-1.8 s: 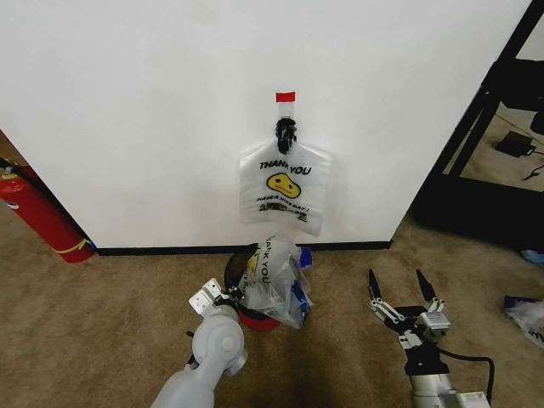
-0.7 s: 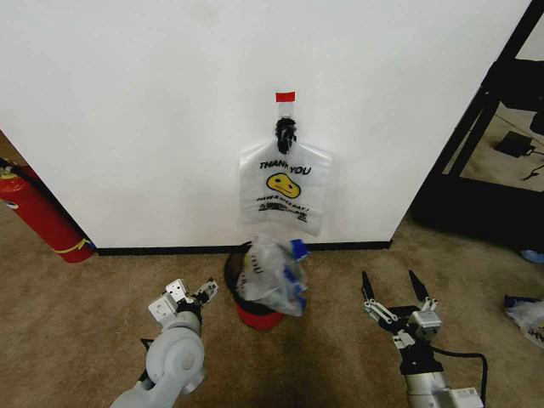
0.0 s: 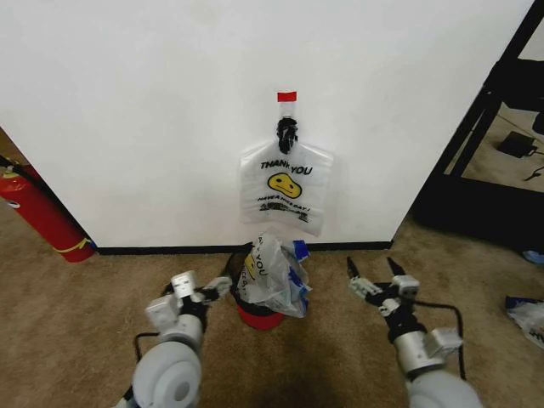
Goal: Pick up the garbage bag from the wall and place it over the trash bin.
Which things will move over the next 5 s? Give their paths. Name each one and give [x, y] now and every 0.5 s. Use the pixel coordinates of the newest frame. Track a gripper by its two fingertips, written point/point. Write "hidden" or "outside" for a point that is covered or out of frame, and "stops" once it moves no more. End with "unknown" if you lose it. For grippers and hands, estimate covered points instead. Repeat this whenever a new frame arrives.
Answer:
clear printed plastic bag with blue handles: [275, 274] [274, 274] [274, 274] [274, 274] [274, 274] [274, 274] [277, 273] [281, 271] [287, 268] [292, 267] [292, 271]
red trash bin with black rim: [259, 284] [258, 284] [258, 284] [258, 284] [258, 284] [258, 284] [261, 283] [264, 281] [270, 274] [275, 268] [279, 270]
robot's left gripper: [199, 279]/[230, 268] [195, 266]/[230, 261] [195, 265]/[231, 263] [203, 267]/[237, 266] [206, 270]/[241, 269] [210, 273]/[244, 271] [212, 274]/[246, 271] [211, 275]/[244, 272] [206, 254]/[242, 255] [267, 207]/[299, 234] [311, 210]/[324, 248]
robot's right gripper: [388, 257]/[354, 256] [355, 245]/[328, 246] [321, 252]/[297, 251] [315, 258]/[291, 254] [309, 262]/[290, 258] [312, 263]/[289, 259] [306, 271]/[296, 269] [299, 267]/[298, 267] [307, 262]/[307, 262] [313, 261]/[312, 261] [313, 265]/[312, 265]

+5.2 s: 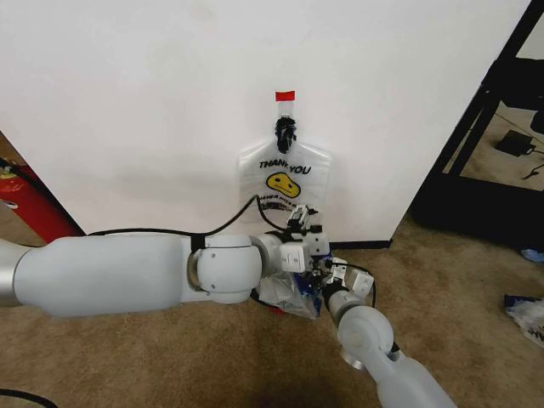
clear printed plastic bag with blue handles: [292, 272] [294, 276] [293, 277] [293, 278] [292, 279] [291, 280] [283, 283] [280, 279] [278, 276] [283, 274] [285, 275]
red trash bin with black rim: [280, 271] [285, 275] [284, 276] [282, 277] [281, 279] [280, 282] [271, 287] [273, 282] [277, 282] [283, 279] [285, 280]
robot's left gripper: [315, 215]/[319, 253] [316, 224]/[311, 254] [313, 237]/[310, 248] [322, 251]/[322, 251] [307, 222]/[307, 222] [269, 223]/[269, 223] [252, 234]/[252, 234] [235, 244]/[235, 244] [224, 246]/[226, 250] [219, 218]/[234, 236] [278, 242]/[296, 279]
robot's right gripper: [314, 266]/[314, 266] [316, 268]/[315, 268] [314, 270]/[313, 269] [313, 270]/[312, 270] [316, 275]/[316, 275] [317, 277]/[317, 277] [309, 273]/[309, 273] [312, 265]/[312, 265] [316, 261]/[316, 260] stops

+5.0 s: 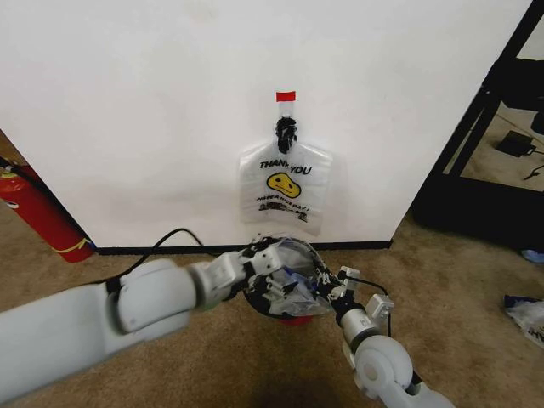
robot's left gripper: [278, 242]/[296, 279] [289, 253]/[303, 288] [287, 256]/[303, 286] [288, 268]/[294, 282] [289, 278]/[289, 278] [273, 306]/[273, 307] [269, 319]/[270, 319] [261, 311]/[262, 313] [239, 288]/[253, 306] [251, 259]/[277, 286] [257, 270]/[269, 281]
robot's right gripper: [318, 262]/[318, 262] [319, 262]/[319, 262] [318, 262]/[318, 262] [319, 261]/[319, 261] [320, 260]/[320, 260] [324, 259]/[324, 259] stops

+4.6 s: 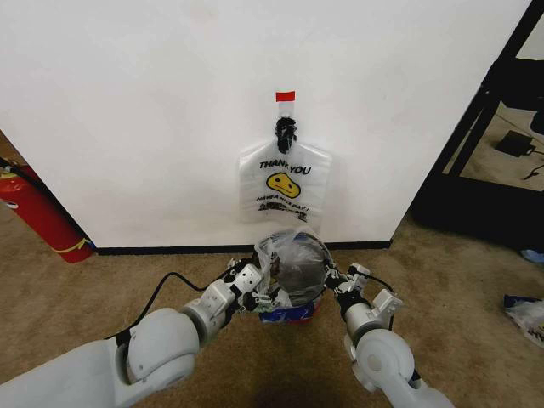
clear printed plastic bag with blue handles: [291, 275] [290, 274] [288, 273] [284, 271] [281, 267] [287, 267] stops
robot's left gripper: [252, 261]/[275, 284] [257, 272]/[266, 280] [258, 275]/[258, 275] [236, 264]/[236, 264] [232, 270]/[232, 270] [228, 262]/[237, 269] [236, 270]/[261, 291] [259, 272]/[281, 303] [272, 289]/[283, 306] [281, 291]/[289, 306] [284, 299]/[285, 301]
robot's right gripper: [327, 261]/[327, 261] [326, 260]/[325, 260] [325, 259]/[325, 259] [325, 262]/[325, 261] [326, 255]/[326, 255] [332, 254]/[332, 254] [338, 254]/[338, 254] [337, 257]/[337, 257] stops

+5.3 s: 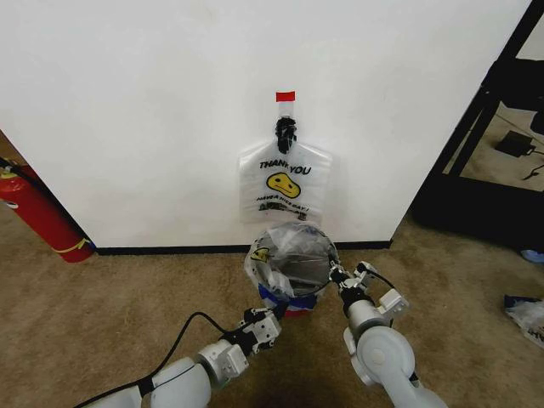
clear printed plastic bag with blue handles: [291, 265] [289, 263] [297, 262] [299, 260] [299, 258] stops
red trash bin with black rim: [294, 269] [293, 266] [299, 265] [301, 263] stops
robot's left gripper: [285, 306]/[285, 306] [280, 314]/[281, 314] [272, 318]/[280, 324] [290, 312]/[312, 306] [297, 307]/[313, 300] [300, 301]/[303, 300] [301, 305]/[301, 305] [300, 304]/[300, 304] [285, 303]/[296, 297] [284, 305]/[303, 296] [293, 299]/[302, 295]
robot's right gripper: [333, 257]/[333, 256] [333, 256]/[333, 255] [342, 255]/[342, 255] [342, 254]/[342, 253] stops

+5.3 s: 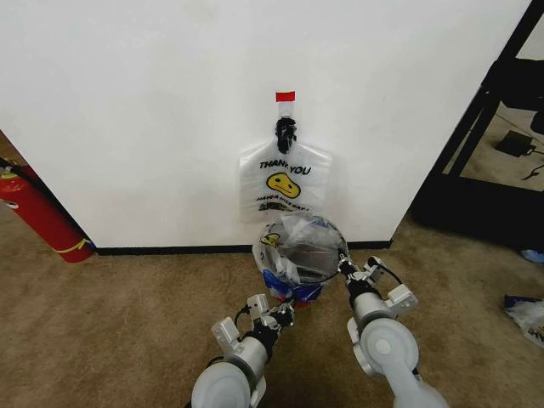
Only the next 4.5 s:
robot's left gripper: [295, 296]/[295, 296] [294, 303]/[295, 302] [291, 304]/[291, 304] [292, 314]/[292, 314] [277, 330]/[291, 330] [258, 282]/[291, 286] [275, 261]/[290, 266] [289, 245]/[289, 245] [285, 253]/[285, 253] [302, 264]/[302, 264]
robot's right gripper: [342, 250]/[342, 250] [341, 251]/[340, 251] [338, 255]/[338, 255] [337, 257]/[336, 256] [338, 255]/[338, 255] [339, 256]/[339, 255] [334, 255]/[334, 254] [336, 255]/[336, 255] [332, 251]/[332, 251] [331, 251]/[331, 251]

